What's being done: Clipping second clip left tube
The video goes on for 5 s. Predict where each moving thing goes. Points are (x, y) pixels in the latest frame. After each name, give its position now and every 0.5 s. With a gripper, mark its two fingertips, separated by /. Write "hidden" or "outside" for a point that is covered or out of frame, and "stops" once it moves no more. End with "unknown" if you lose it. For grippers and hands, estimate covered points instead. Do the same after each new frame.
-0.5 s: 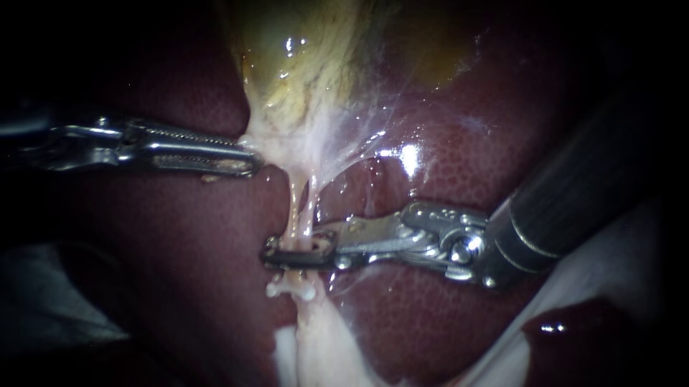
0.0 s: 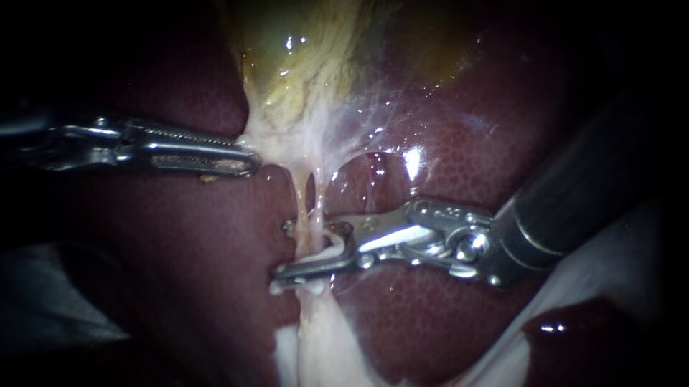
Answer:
white surgical clip: (314, 249) (345, 245) (376, 240) (395, 239) (370, 249) (345, 259) (341, 257) (341, 252) (337, 253) (314, 272) (302, 277)
right gripper: (285, 226)/(272, 275) (315, 222)/(304, 273) (345, 218)/(335, 270) (363, 217)/(356, 270) (336, 228)/(332, 282) (310, 240)/(307, 293) (308, 237)/(304, 290) (311, 231)/(307, 283) (310, 233)/(303, 284) (281, 251)/(280, 304) (266, 256)/(267, 309)

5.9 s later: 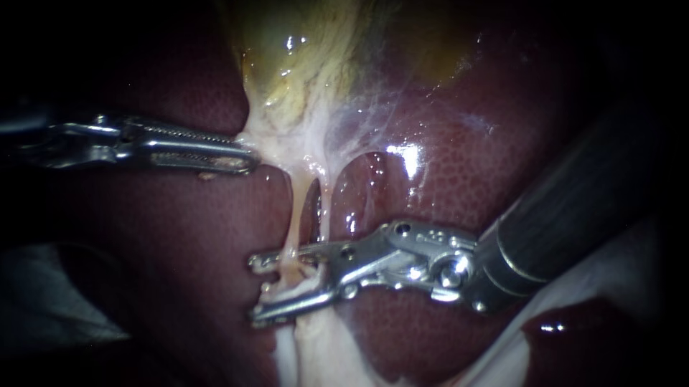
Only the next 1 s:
right gripper: (250, 261)/(251, 317) (245, 284)/(247, 305) (243, 279)/(244, 295)

